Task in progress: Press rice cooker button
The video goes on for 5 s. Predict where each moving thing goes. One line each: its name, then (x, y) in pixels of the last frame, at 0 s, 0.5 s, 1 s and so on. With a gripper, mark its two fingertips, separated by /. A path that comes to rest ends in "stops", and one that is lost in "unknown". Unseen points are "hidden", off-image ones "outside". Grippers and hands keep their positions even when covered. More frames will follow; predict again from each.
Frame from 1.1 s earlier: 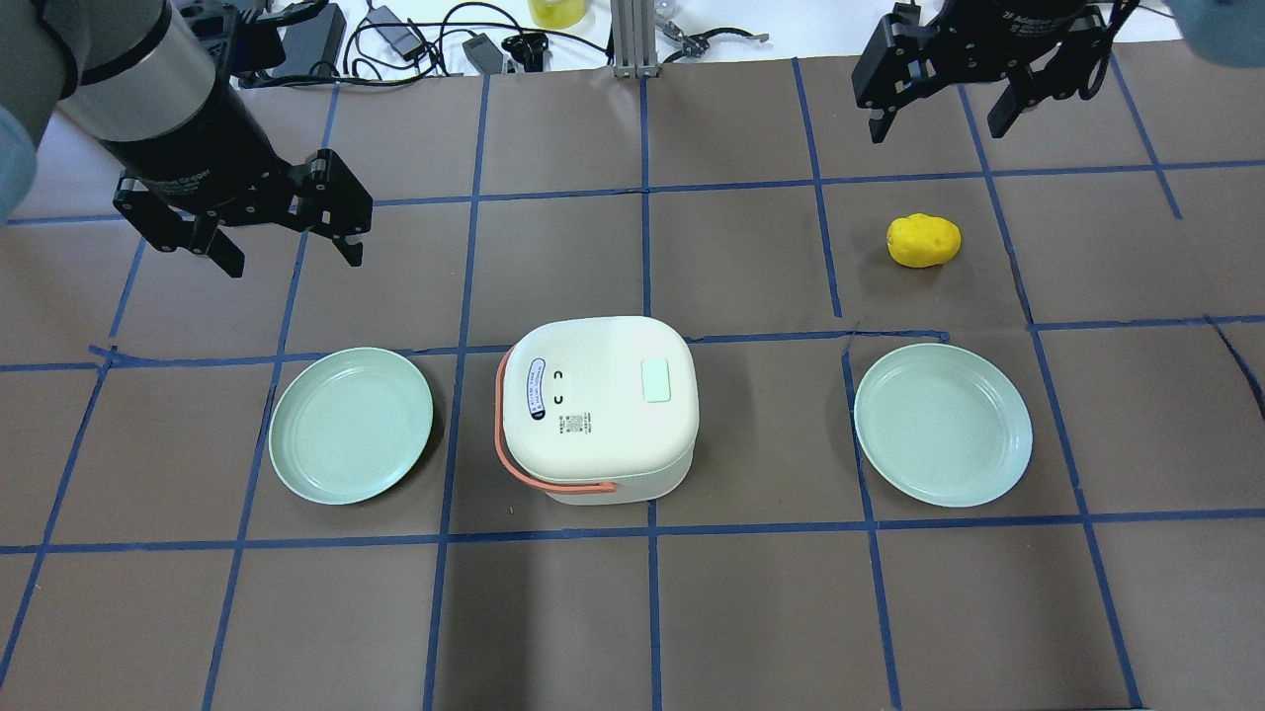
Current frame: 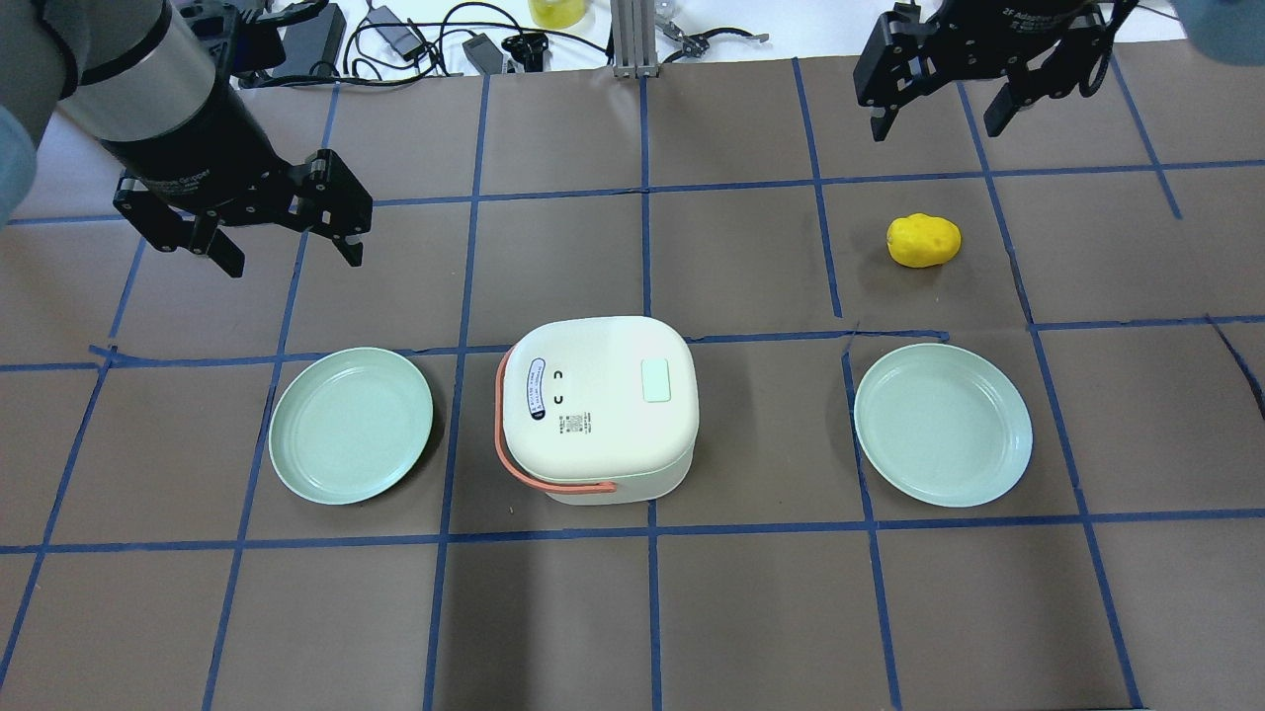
white rice cooker lid: (599, 397) (599, 397) (599, 397) (599, 397) (599, 397) (599, 397) (599, 397) (599, 397) (587, 385) (536, 367) (488, 361)
robot's right gripper: (882, 131)/(987, 128) (904, 135)/(954, 134) (892, 156)/(901, 156) (775, 255)/(775, 255) (681, 355)/(682, 355) (663, 375)/(663, 375) (659, 380)/(659, 380) (662, 381)/(663, 381) (646, 328)/(697, 329) (707, 213)/(809, 217) (834, 140)/(943, 140)

